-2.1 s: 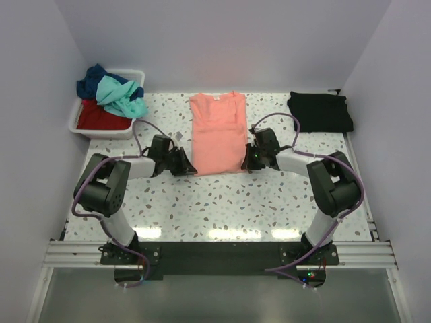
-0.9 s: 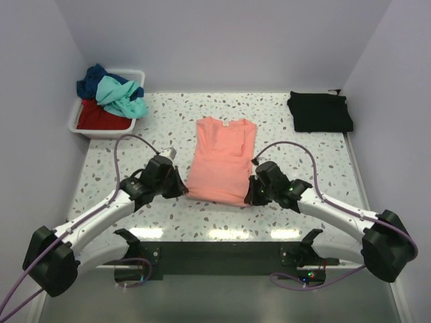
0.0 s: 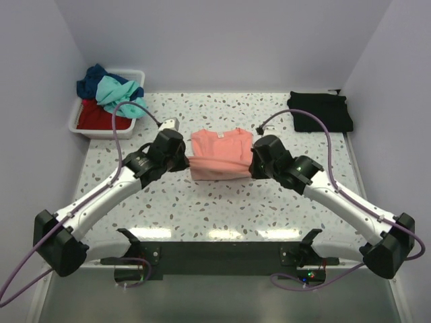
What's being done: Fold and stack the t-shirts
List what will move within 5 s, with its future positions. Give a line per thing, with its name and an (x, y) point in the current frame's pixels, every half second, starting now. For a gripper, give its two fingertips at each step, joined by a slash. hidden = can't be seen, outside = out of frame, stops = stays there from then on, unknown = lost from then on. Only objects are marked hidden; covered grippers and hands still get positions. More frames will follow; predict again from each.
salmon pink t-shirt: (221, 155) (222, 154) (222, 151) (222, 147) (222, 145) (222, 144) (222, 145) (222, 149) (222, 153) stops
robot's left gripper: (187, 161)/(187, 161) (192, 146)/(192, 146) (194, 135)/(194, 135) (194, 129)/(194, 129) (190, 126)/(200, 125) (186, 115)/(197, 113) (204, 131)/(214, 132) (198, 153)/(208, 154) (196, 164)/(206, 166) (193, 147)/(205, 148) (192, 137)/(202, 136)
robot's right gripper: (251, 169)/(251, 169) (253, 156)/(253, 156) (250, 141)/(250, 141) (246, 129)/(246, 129) (244, 126)/(251, 127) (244, 121)/(252, 122) (238, 129)/(245, 129) (238, 155)/(243, 155) (241, 163)/(245, 163) (241, 143)/(246, 143) (234, 140)/(239, 140)

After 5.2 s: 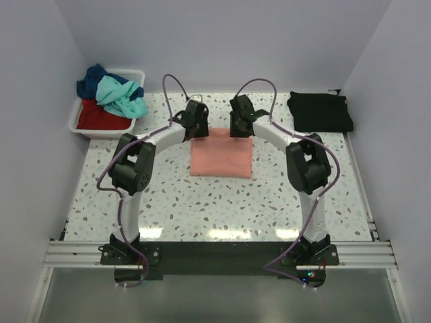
salmon pink t-shirt: (222, 153) (222, 153) (220, 153) (219, 153) (219, 153) (219, 153) (219, 153) (220, 152) (239, 141) (269, 109) (290, 102)
robot's left gripper: (194, 133)/(205, 132) (194, 126)/(205, 125) (186, 128)/(197, 127) (167, 132)/(181, 130) (170, 133)/(185, 131) (170, 131)/(185, 129) (168, 130)/(183, 128) stops
robot's right gripper: (233, 135)/(238, 135) (236, 132)/(240, 132) (236, 131)/(247, 132) (244, 134)/(264, 135) (245, 148)/(262, 151) (238, 150)/(251, 153) (235, 151)/(243, 154) (239, 155)/(239, 155) (258, 137)/(258, 137) (285, 100)/(285, 100) (304, 98)/(304, 98)

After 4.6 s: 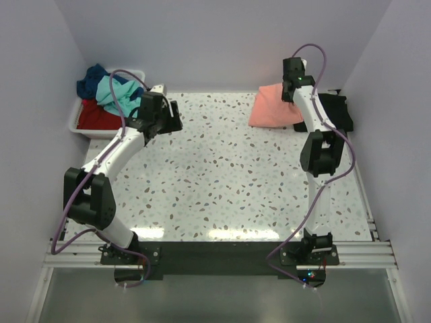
salmon pink t-shirt: (276, 107) (295, 100) (312, 94) (314, 105) (323, 109) (329, 112) stops
robot's left gripper: (166, 127)/(181, 125) (165, 128)/(181, 126) (166, 130)/(181, 128) (166, 132)/(182, 130) (167, 134)/(182, 132) (167, 134)/(182, 132) (167, 134)/(182, 131) (163, 140)/(183, 138) (160, 139)/(181, 137) (165, 140)/(186, 140) (167, 139)/(189, 139)
robot's right gripper: (292, 100)/(292, 100) (310, 94)/(310, 94) (325, 83)/(325, 83) (328, 101)/(328, 101) (347, 111)/(347, 111) (345, 108)/(353, 109) (325, 106)/(333, 106) (284, 99)/(297, 99) (257, 138)/(268, 137) (246, 138)/(259, 137) (236, 144)/(249, 142)

